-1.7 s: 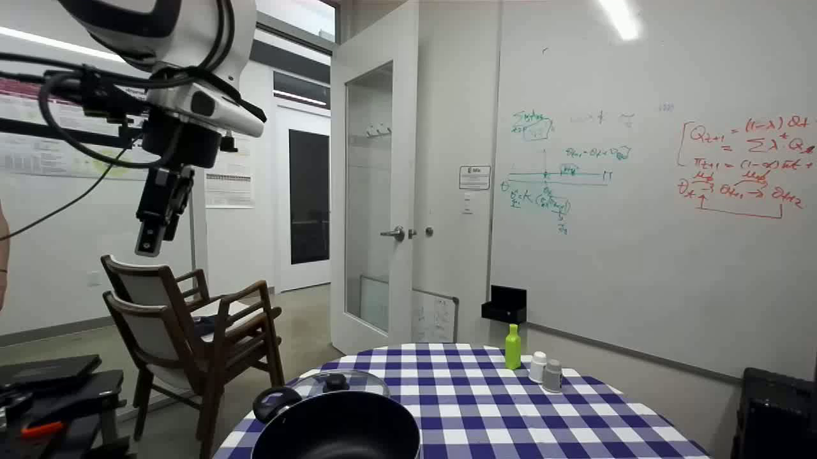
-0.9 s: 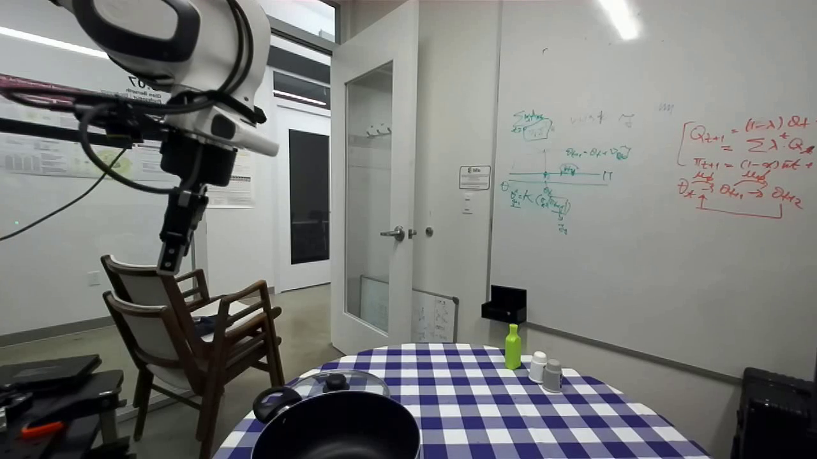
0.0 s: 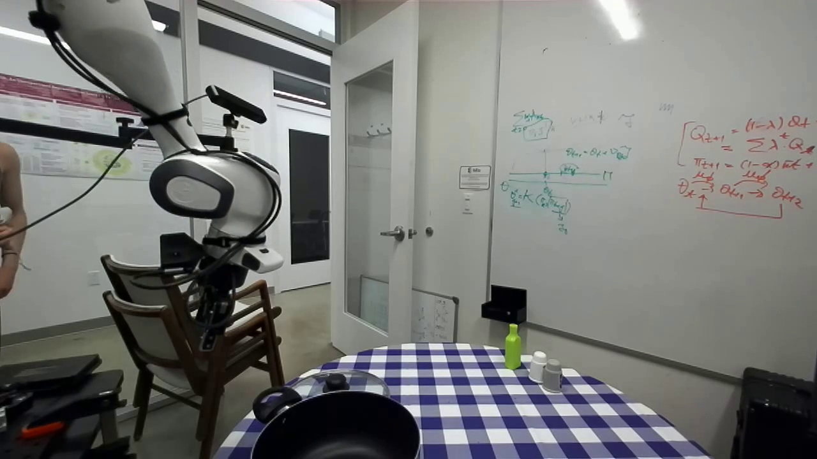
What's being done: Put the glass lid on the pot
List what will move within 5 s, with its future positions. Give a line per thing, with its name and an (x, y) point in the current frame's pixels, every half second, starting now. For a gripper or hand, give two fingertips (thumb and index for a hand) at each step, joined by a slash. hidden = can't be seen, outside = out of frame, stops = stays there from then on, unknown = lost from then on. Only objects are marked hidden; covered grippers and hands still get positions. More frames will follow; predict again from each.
human hand on the right: (4, 214)/(13, 229) (30, 227)/(39, 241) (55, 241)/(65, 253) (48, 247)/(58, 262) (30, 254)/(39, 272) (17, 262)/(26, 275) (13, 262)/(24, 271) stops
gripper: (206, 349)/(201, 324) (219, 345)/(210, 327) (279, 348)/(266, 332) (331, 356)/(316, 342) (350, 365)/(334, 354) (353, 384)/(335, 374) (335, 392)/(319, 381) (330, 389)/(317, 375) (335, 387)/(322, 372) stops

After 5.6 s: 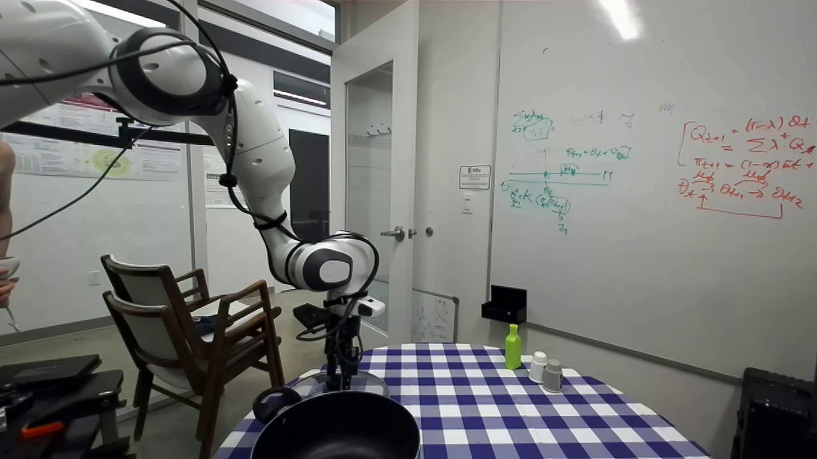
glass lid with black knob: (337, 389) (334, 388) (331, 386) (328, 352) (346, 338) (369, 340) (367, 361) (343, 374) (327, 391) (331, 397) (336, 404)
human hand on the right: (6, 269)/(18, 280) (11, 241)/(24, 251) (17, 213)/(29, 222) outside outside outside outside outside outside outside outside
gripper: (344, 391)/(331, 376) (342, 390)/(334, 381) (335, 385)/(328, 376) (330, 341)/(323, 334) (352, 326)/(345, 320) (380, 324)/(373, 317) (376, 347)/(371, 338) (349, 360)/(348, 348) (331, 376)/(332, 361) (333, 381)/(334, 364) (340, 391)/(342, 372)

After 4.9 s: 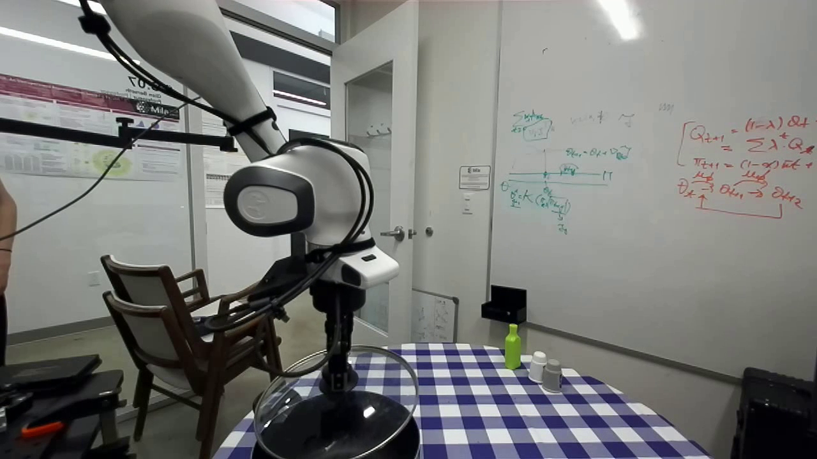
glass lid with black knob: (336, 402) (339, 420) (341, 428) (339, 428) (336, 428) (336, 424) (336, 425) (337, 427) (333, 431) stops
gripper: (340, 389)/(341, 370) (341, 410)/(344, 389) (344, 420)/(346, 398) (342, 420)/(345, 399) (340, 419)/(341, 398) (340, 413)/(339, 394) (342, 409)/(340, 391) (342, 414)/(341, 396) (338, 417)/(338, 399) (338, 417)/(338, 399) (336, 418)/(336, 389)

